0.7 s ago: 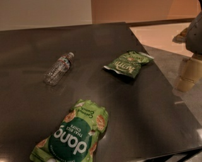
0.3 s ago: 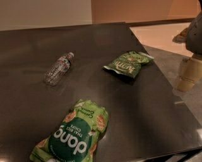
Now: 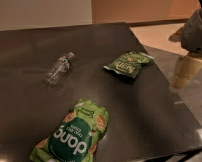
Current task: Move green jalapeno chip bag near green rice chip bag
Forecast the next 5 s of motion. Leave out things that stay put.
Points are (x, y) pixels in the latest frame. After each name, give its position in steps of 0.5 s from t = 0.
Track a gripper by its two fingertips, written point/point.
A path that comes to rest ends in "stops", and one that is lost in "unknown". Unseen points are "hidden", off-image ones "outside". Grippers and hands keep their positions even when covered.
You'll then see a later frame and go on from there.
dark green Kettle jalapeno chip bag: (128, 64) (128, 64) (128, 64) (128, 64) (128, 64) (128, 63) (129, 61) (129, 60) (128, 58) (125, 58) (119, 65)
robot gripper: (173, 91)/(169, 39) (164, 84)/(157, 39) (156, 79)/(147, 40) (150, 76)/(139, 43) (146, 75)/(135, 47) (142, 70)/(134, 51) (138, 66)/(134, 55) (135, 62)/(133, 57) (134, 59)/(133, 55) (132, 59)/(131, 55) (127, 66)/(126, 62)

